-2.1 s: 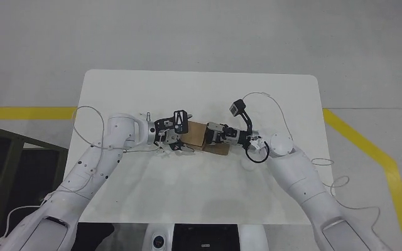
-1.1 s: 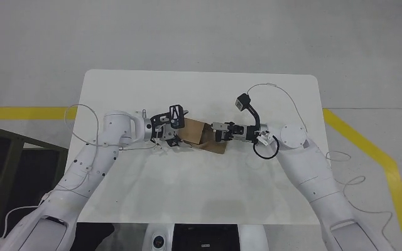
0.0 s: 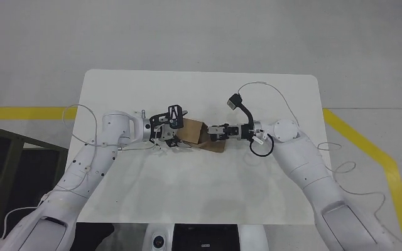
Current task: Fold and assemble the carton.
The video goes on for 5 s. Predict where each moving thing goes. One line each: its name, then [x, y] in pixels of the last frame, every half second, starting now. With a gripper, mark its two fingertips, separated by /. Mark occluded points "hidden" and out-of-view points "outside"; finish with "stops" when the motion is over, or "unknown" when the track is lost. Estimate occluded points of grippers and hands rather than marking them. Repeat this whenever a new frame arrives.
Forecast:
brown cardboard carton: [198, 135] [197, 135] [196, 135] [194, 134] [193, 133] [192, 133] [191, 133] stops
robot's right gripper: [209, 130]/[208, 133] [202, 130]/[200, 135] [198, 124]/[195, 131] [197, 120]/[194, 130] [197, 126]/[194, 135] [196, 126]/[192, 135] [195, 124]/[189, 135] [194, 126]/[191, 136] [191, 127]/[191, 136] [194, 125]/[194, 133] [192, 123]/[191, 130]

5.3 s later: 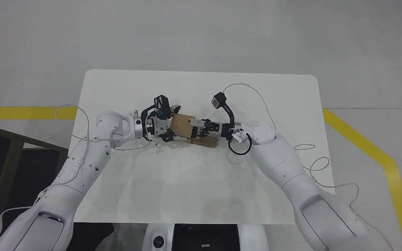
brown cardboard carton: [190, 130] [190, 129] [190, 129] [190, 128] [190, 128] [189, 127] [187, 126] [184, 125] stops
robot's right gripper: [190, 122]/[188, 130] [195, 120]/[197, 128] [213, 126]/[216, 135] [211, 133]/[214, 142] [210, 130]/[209, 138] [209, 126]/[206, 134] [205, 120]/[200, 127] [200, 118]/[194, 125] [198, 118]/[193, 125] [191, 121]/[192, 126] [191, 122]/[191, 126]

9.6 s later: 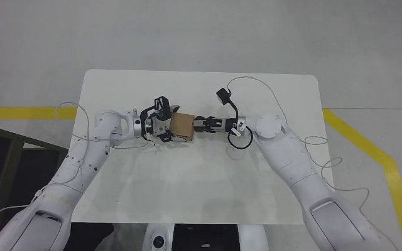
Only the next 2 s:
robot's left gripper: [179, 108]/[186, 142] [172, 100]/[181, 136] [141, 72]/[157, 108] [122, 67]/[144, 97] [117, 64]/[140, 95]
robot's right gripper: [192, 123]/[192, 123] [197, 118]/[199, 120] [208, 118]/[216, 110] [252, 113]/[268, 97] [270, 107]/[289, 92]

